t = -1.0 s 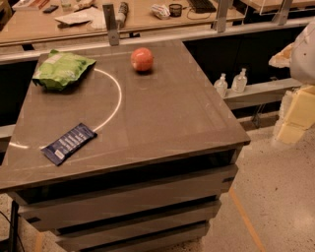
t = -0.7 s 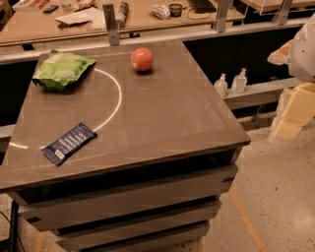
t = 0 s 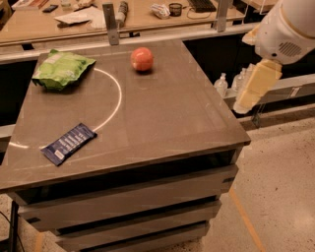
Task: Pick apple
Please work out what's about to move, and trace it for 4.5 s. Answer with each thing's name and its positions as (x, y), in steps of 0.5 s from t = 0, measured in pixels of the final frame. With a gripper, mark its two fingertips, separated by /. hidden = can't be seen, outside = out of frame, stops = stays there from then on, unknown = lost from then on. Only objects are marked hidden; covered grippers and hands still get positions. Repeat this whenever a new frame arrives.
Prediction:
robot gripper: (239, 110)/(244, 39) (214, 80)/(230, 18) (192, 54)/(214, 7) (168, 51)/(192, 11) (146, 58)/(171, 24) (140, 66)/(165, 34) (137, 70)/(160, 41) (135, 68)/(150, 46) (133, 66)/(139, 52) (135, 64)/(141, 49)

